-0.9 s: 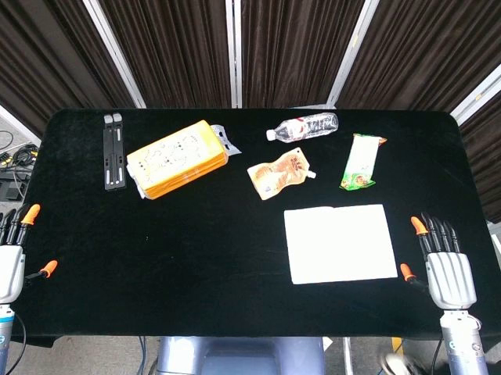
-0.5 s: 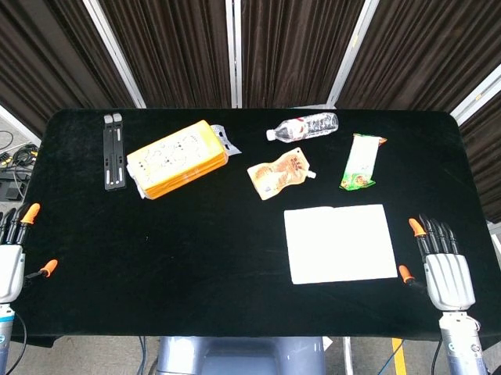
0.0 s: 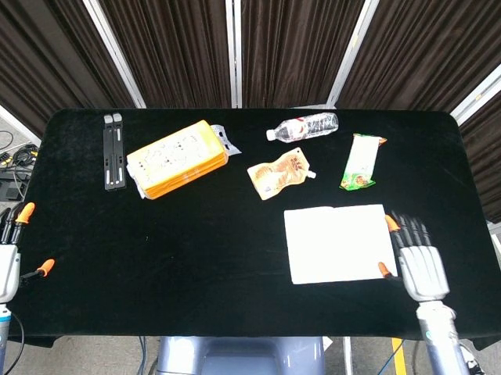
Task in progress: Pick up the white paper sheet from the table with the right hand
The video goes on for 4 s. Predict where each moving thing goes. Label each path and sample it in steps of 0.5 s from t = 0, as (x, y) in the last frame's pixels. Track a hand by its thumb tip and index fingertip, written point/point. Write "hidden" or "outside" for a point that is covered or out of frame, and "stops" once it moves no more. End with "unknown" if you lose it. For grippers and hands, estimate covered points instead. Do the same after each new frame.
white open notebook: (340, 244) (340, 244) (340, 244) (340, 244) (340, 244) (340, 242) (339, 238) (347, 226) (362, 221)
right robot hand: (380, 263)/(387, 216) (326, 261)/(329, 216) (303, 271)/(303, 228) (304, 281)/(304, 237) (309, 284)/(308, 242) (310, 281)/(312, 240) (308, 272)/(311, 232) (315, 251)/(326, 216) (362, 237)/(386, 201)

